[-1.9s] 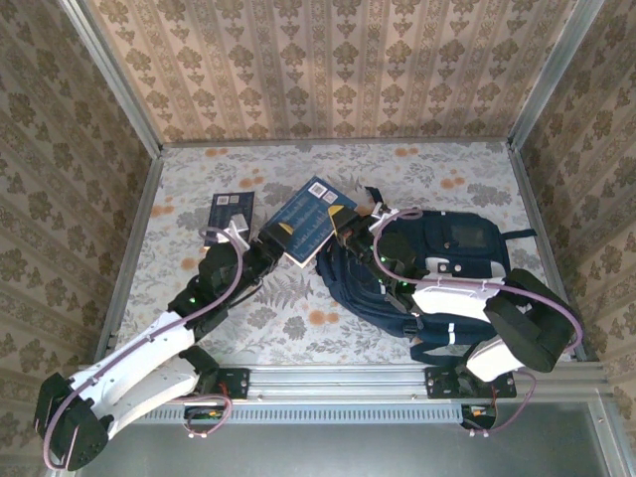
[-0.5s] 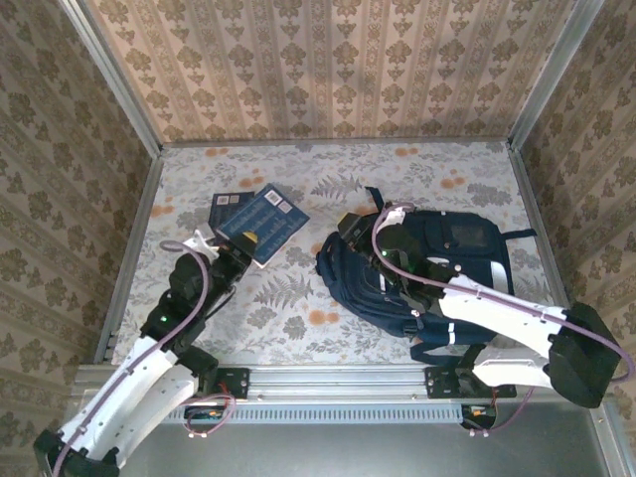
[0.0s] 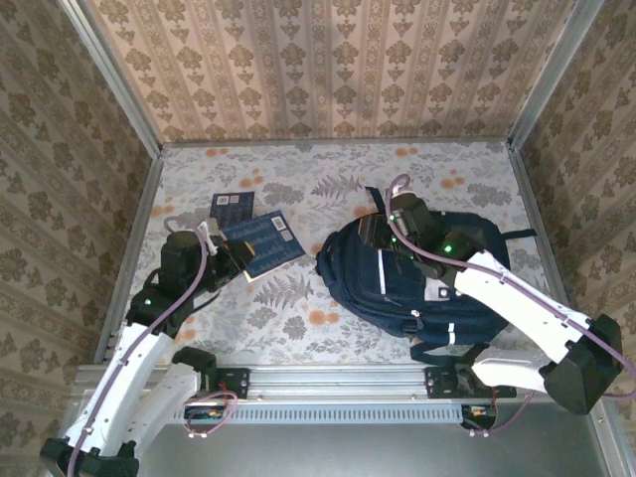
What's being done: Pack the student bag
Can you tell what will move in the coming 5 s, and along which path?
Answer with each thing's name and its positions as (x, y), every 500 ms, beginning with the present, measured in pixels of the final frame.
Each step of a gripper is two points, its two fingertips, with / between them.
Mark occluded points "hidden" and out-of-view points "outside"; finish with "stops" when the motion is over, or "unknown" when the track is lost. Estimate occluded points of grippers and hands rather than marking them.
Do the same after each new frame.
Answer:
teal blue book: (263, 245) (268, 255) (269, 254) (276, 249) (287, 247) (312, 257) (339, 257) hidden hidden hidden hidden
navy backpack with white trim: (417, 275) (417, 275) (417, 275) (410, 273) (400, 270) (389, 265) (389, 265) (389, 265) (390, 265) (398, 270) (405, 275)
robot's left gripper: (249, 250)/(251, 249) (252, 257)/(254, 257) (252, 257)/(254, 257) (250, 253)/(252, 253) (268, 247)/(269, 247) (297, 260)/(298, 259) (336, 258)/(337, 257) (374, 258)/(383, 253) (345, 254)/(361, 250) (276, 253)/(293, 245) (230, 235)/(255, 223)
robot's right gripper: (366, 223)/(381, 225) (367, 248)/(380, 250) (363, 251)/(374, 252) (377, 240)/(378, 241) (374, 223)/(374, 224) (377, 216)/(378, 217) (377, 214)/(377, 215) (378, 214)/(378, 215) (384, 214)/(384, 214) (381, 231)/(381, 231) (393, 227)/(409, 228)

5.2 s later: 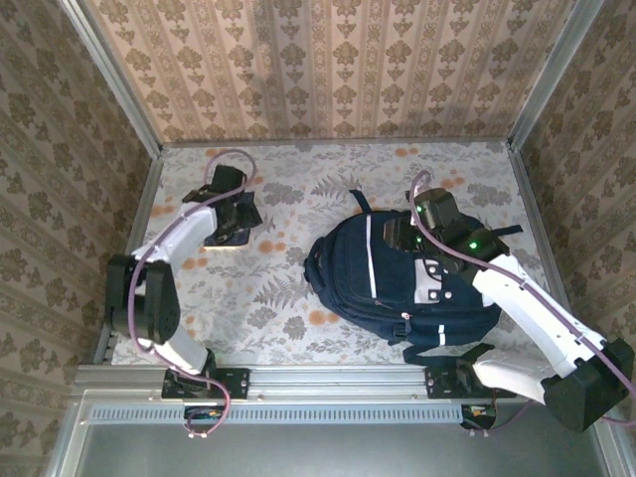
dark navy book: (230, 220) (230, 220) (238, 233) (248, 276) (255, 297) (255, 297) (255, 297) (255, 298) (261, 295) stops
robot's left gripper: (226, 232)/(251, 221) (235, 225)/(255, 214) (242, 236)/(258, 220) (255, 284)/(270, 265) (231, 290)/(249, 270) (217, 298)/(235, 278) (222, 306)/(237, 289) (228, 302)/(240, 289) (236, 300)/(248, 287) stops
robot's right gripper: (389, 229)/(404, 229) (365, 237)/(378, 236) (358, 239)/(370, 237) (321, 261)/(329, 260) (301, 256)/(310, 255) (279, 276)/(292, 276) (277, 286)/(291, 286) (268, 286)/(281, 286) (272, 280)/(284, 281) (272, 280)/(282, 281) (275, 280)/(277, 280)

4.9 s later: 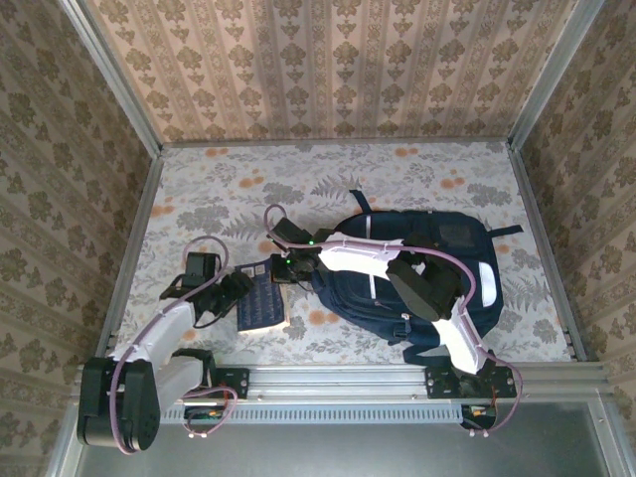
dark navy book: (262, 295) (266, 286) (263, 269) (256, 264) (251, 260) (247, 246) (263, 226) (290, 231) (309, 238) (315, 246) (317, 245)
robot's left gripper: (236, 300)/(250, 286) (221, 295)/(240, 276) (233, 307)/(249, 285) (233, 290)/(243, 272) (230, 267)/(233, 261) (227, 247)/(228, 245) (240, 226)/(242, 226) (265, 227)/(267, 228) (280, 239)/(281, 240) (285, 242)/(285, 243) (286, 239)/(287, 246)
robot's right gripper: (275, 280)/(277, 280) (275, 267)/(277, 267) (276, 252)/(277, 253) (271, 248)/(272, 249) (273, 250)/(273, 251) (280, 253)/(289, 262) (293, 230)/(306, 228) (335, 219)/(358, 200) (341, 237)/(349, 218) (343, 244)/(344, 227) (342, 233)/(342, 231)

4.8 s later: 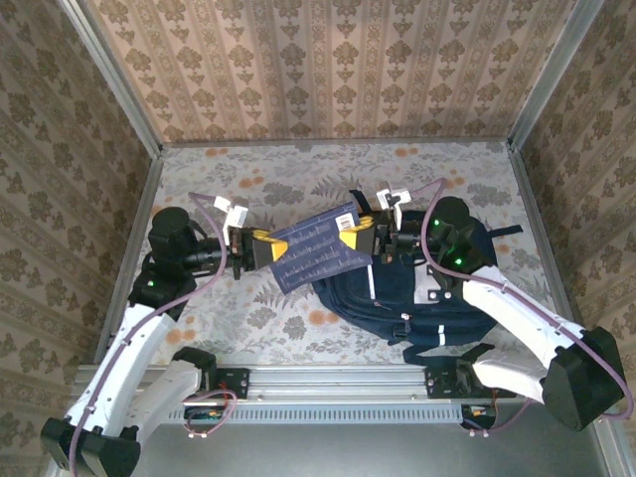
dark navy book: (317, 247) (317, 241) (317, 233) (317, 229) (302, 233) (268, 245) (266, 247) (268, 248) (286, 256) (304, 263) hidden
navy backpack with white trim: (406, 276) (406, 276) (406, 276) (406, 276) (406, 276) (406, 276) (406, 276) (406, 276) (405, 271) (403, 266) (396, 266)
robot's left gripper: (286, 243)/(287, 245) (288, 237)/(289, 244) (287, 235)/(287, 239) (289, 231)/(290, 234) (282, 233)/(282, 234) (252, 247)/(254, 247) (251, 250)/(253, 250) (252, 249)/(254, 250) (251, 250)/(253, 251) (283, 263)/(284, 262) (322, 257)/(323, 257)
robot's right gripper: (341, 233)/(341, 231) (343, 226)/(343, 225) (345, 218)/(345, 217) (343, 215)/(343, 215) (356, 214)/(361, 214) (368, 244)/(378, 246) (361, 261)/(370, 262) (357, 260)/(357, 260) (384, 233)/(385, 233) (386, 220)/(386, 221) (383, 218)/(383, 218)

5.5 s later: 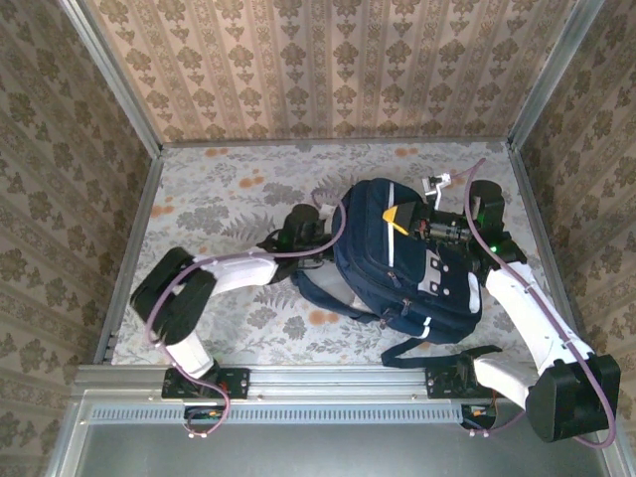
navy backpack with white trim: (395, 264) (394, 264) (386, 268) (379, 271) (357, 256) (357, 255) (359, 249) (359, 249) stops
robot's left gripper: (370, 246)/(371, 246) (356, 246)/(366, 242) (298, 243)/(311, 240) (272, 267)/(285, 264) (268, 279)/(282, 276) (276, 292)/(293, 291) (294, 305)/(312, 309) (267, 284)/(283, 284) (264, 287)/(280, 286) (267, 293)/(283, 293) (273, 299)/(290, 300)
robot's right gripper: (383, 215)/(383, 215) (385, 214)/(386, 214) (379, 218)/(379, 218) (339, 229)/(339, 229) (310, 214)/(323, 215) (346, 282)/(347, 282) (368, 290)/(368, 290) (345, 251)/(349, 251) (315, 234)/(323, 236) (304, 230)/(310, 233) (311, 223)/(311, 223)

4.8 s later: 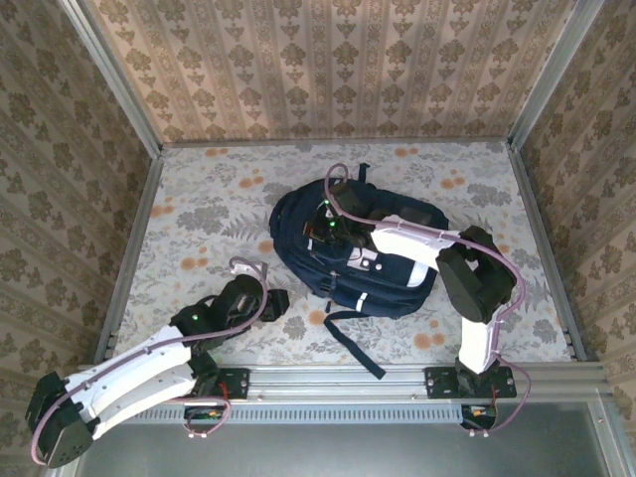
robot's left gripper: (268, 295)/(285, 294) (296, 290)/(315, 294) (314, 276)/(331, 284) (318, 279)/(333, 287) (315, 289)/(329, 299) (323, 290)/(335, 301) (325, 278)/(335, 286) (329, 277)/(329, 277) (322, 286)/(322, 286) (336, 294)/(337, 294) (360, 299)/(360, 299)
robot's right gripper: (307, 232)/(308, 232) (322, 204)/(323, 204) (331, 199)/(332, 200) (335, 197)/(335, 197) (336, 197)/(337, 197) (336, 197)/(336, 198) (335, 198)/(336, 198) (335, 201)/(336, 201) (349, 222)/(363, 228) (373, 278)/(381, 287) (380, 282)/(389, 302)

